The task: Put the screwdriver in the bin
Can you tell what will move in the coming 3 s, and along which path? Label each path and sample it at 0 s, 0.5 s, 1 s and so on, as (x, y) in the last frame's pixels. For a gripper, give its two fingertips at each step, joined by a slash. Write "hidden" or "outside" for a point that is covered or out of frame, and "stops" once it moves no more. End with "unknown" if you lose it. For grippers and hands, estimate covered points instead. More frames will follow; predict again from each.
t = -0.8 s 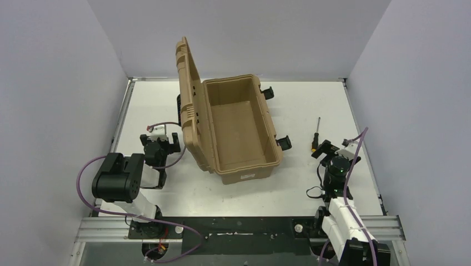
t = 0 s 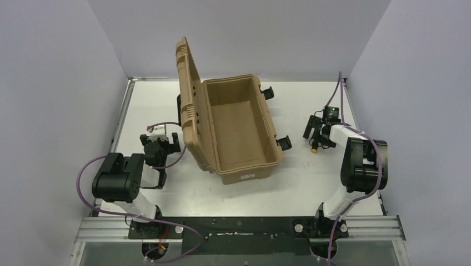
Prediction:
black and yellow screwdriver: (316, 135) (313, 131) (258, 86) (243, 122) (238, 138) stops
right gripper: (305, 137)/(325, 146) (308, 136)/(316, 138) (257, 101)/(263, 100) (244, 133)/(250, 131) (234, 145)/(248, 142) (230, 131)/(258, 128) (270, 124)/(306, 125)

